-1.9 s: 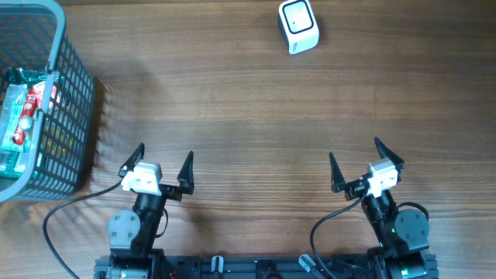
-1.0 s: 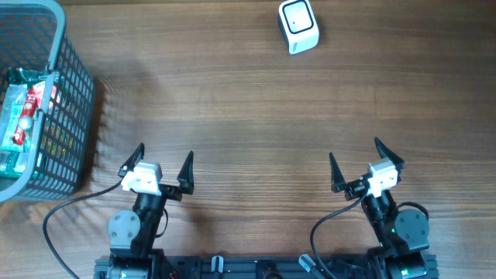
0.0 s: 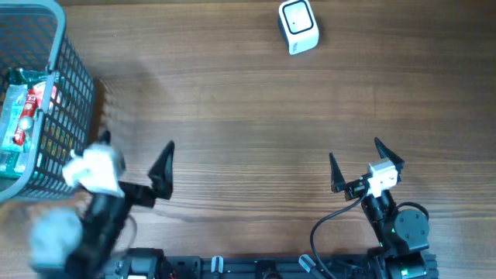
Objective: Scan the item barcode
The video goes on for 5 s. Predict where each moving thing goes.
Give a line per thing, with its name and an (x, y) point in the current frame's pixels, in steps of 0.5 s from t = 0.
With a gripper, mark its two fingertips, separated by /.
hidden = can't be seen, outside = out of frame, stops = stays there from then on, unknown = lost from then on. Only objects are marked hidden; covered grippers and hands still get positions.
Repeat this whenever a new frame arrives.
yellow bottle with silver cap: (43, 136) hidden hidden (43, 136) (43, 136) (43, 134) (41, 131) (39, 128) (66, 85) (199, 71) (284, 105)
robot's left gripper: (115, 132)/(167, 141) (62, 23)/(128, 31) outside/(0, 88) (2, 126)/(42, 112) (30, 133)/(56, 123) (39, 126)/(51, 122) (34, 128)/(54, 119) (39, 126)/(51, 121) outside (186, 26)/(199, 27) (330, 72)/(339, 76)

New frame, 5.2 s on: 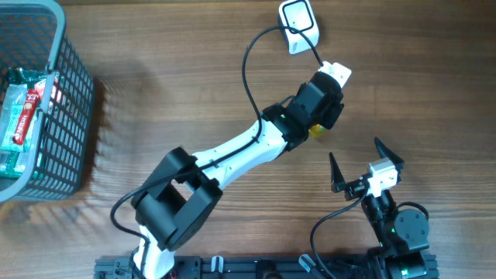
jar with green lid: (54, 96) (54, 96) (54, 96) (54, 96) (54, 96) (54, 96) (58, 73) (144, 72) (265, 122) hidden hidden
small pink tissue pack: (47, 91) (47, 91) (47, 91) (47, 91) hidden hidden hidden (42, 33) hidden hidden hidden
pale mint wipes packet: (12, 113) (12, 113) (12, 113) (12, 113) hidden hidden hidden hidden (20, 126) stops
robot's left gripper: (331, 90)/(339, 95) (315, 101)/(341, 117) (212, 27)/(259, 40) outside/(8, 66) (27, 97)/(62, 80) (53, 103)/(72, 94) outside/(11, 49) (151, 65)/(172, 65) (276, 116)/(293, 118) (277, 128)/(293, 129) (269, 121)/(308, 124)

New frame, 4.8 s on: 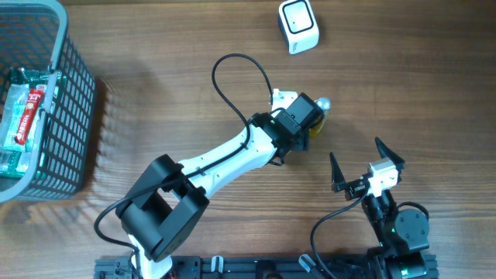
small pink tissue pack: hidden hidden hidden (281, 130) (281, 130) (281, 130) (277, 122) hidden hidden hidden (233, 145)
robot's left gripper: (270, 130)/(301, 133) (268, 125)/(307, 136) (274, 131)/(288, 134) (261, 121)/(289, 123) (263, 126)/(280, 127) (267, 133)/(280, 134) (276, 131)/(276, 131) (221, 131)/(221, 131) (227, 147)/(231, 148) (225, 147)/(236, 149) (220, 136)/(238, 135)

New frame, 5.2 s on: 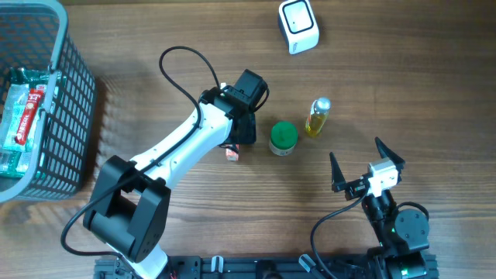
small pink tissue pack: (233, 145) (234, 145) hidden hidden hidden (252, 143) stops
large green and white packet: (26, 122) (26, 122) (26, 122) (26, 122) (26, 122) (26, 122) (26, 122) (26, 122) (26, 122) (19, 107) (16, 66)
robot's left gripper: (228, 136)/(245, 135) (229, 146)/(240, 146) (238, 149)/(246, 150) (248, 145)/(253, 145) (250, 147)/(262, 147) (166, 32)/(211, 31) outside (1, 116)/(43, 113) (10, 122)/(51, 124) (31, 123)/(32, 123) outside

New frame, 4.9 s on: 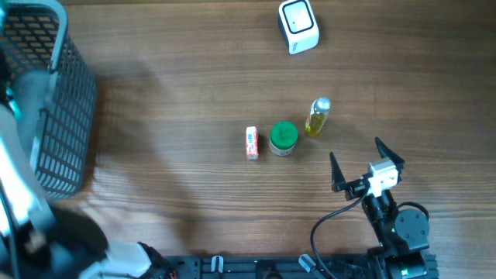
large green and white packet: (2, 66) (112, 66) (205, 116) (194, 132) stops
red stick sachet: hidden hidden hidden hidden (204, 126) hidden hidden hidden hidden hidden (188, 142)
pale mint wipes packet: hidden hidden (197, 120) (197, 131) (199, 136) (199, 136) (199, 136) (199, 136) (199, 136) hidden (199, 136)
robot's left gripper: outside (101, 51)/(103, 51) (200, 109)/(201, 109) (195, 124)/(196, 124) (189, 132)/(210, 131) (189, 118)/(210, 116) (207, 110)/(223, 112) (209, 117)/(214, 118) (204, 107)/(204, 107) (180, 131)/(180, 131) (203, 139)/(203, 139)

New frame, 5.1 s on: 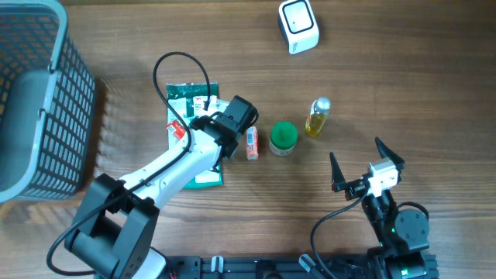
red stick sachet: (188, 142) (182, 140) (181, 139) (177, 150) (178, 150) (178, 150) (175, 149) (171, 148) (168, 148) stops
pale mint wipes packet: (199, 136) (199, 136) (199, 136) (199, 137) (194, 138) (194, 138) (191, 138) (188, 139) (184, 139) stops
robot's left gripper: (206, 139)/(206, 139) (182, 122)/(182, 122) (197, 132)/(197, 132) (190, 148)/(190, 148) (198, 130)/(198, 130) (199, 136)/(199, 136) (192, 140)/(210, 139) (189, 143)/(196, 143) (183, 139)/(201, 138) (137, 96)/(177, 84) (136, 97)/(177, 85)
robot's right gripper: (333, 153)/(374, 139) (333, 153)/(374, 139) (333, 153)/(374, 139) (333, 153)/(374, 139) (333, 153)/(374, 139) (333, 153)/(374, 139) (333, 153)/(374, 139) (333, 153)/(374, 139) (333, 153)/(374, 139) (332, 154)/(373, 139) (351, 142)/(399, 126)

